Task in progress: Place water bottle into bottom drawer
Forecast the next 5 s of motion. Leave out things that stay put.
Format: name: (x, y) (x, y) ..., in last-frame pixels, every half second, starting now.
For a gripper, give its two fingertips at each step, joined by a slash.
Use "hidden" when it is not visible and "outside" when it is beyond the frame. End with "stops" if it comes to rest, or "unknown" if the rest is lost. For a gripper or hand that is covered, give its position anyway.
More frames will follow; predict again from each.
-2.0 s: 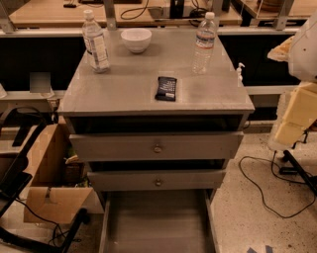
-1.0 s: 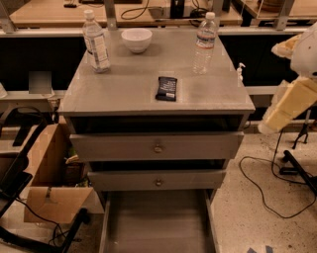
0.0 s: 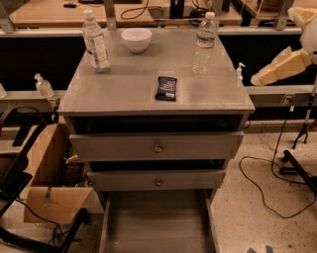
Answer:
robot gripper with yellow fingers: (254, 81)/(290, 12) (250, 79)/(289, 15) (229, 68)/(268, 22) (207, 58)/(246, 28) (198, 56)/(234, 33) (194, 54)/(228, 33) (190, 52)/(221, 33) (189, 47)/(210, 31) (191, 43)/(204, 32) (192, 41)/(199, 34) (192, 37)/(200, 29)

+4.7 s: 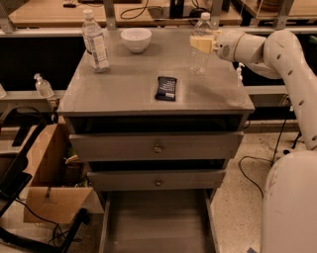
clear water bottle with red and blue label: (201, 45) (203, 38) (211, 32) (219, 36) (222, 76) (229, 105) (225, 128) (214, 152) (203, 180) (197, 189) (184, 196)
robot gripper with yellow fingers: (191, 41)/(199, 34) (192, 35)/(200, 27) (199, 29)/(209, 19) (205, 34)/(218, 20) (207, 77)/(221, 59) (214, 104)/(229, 87) (211, 126)/(225, 111) (201, 149)/(214, 136) (191, 178)/(204, 167) (186, 188)/(198, 174) (174, 195)/(183, 183)

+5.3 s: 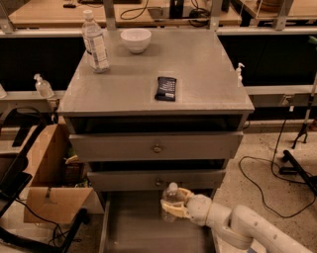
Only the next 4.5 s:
clear water bottle with red and blue label: (171, 203) (166, 206) (161, 209) (159, 212) stops
robot gripper with yellow fingers: (162, 202)/(170, 191) (158, 206)/(165, 194) (153, 209)/(160, 198) (151, 213)/(157, 201) (150, 215)/(157, 203) stops

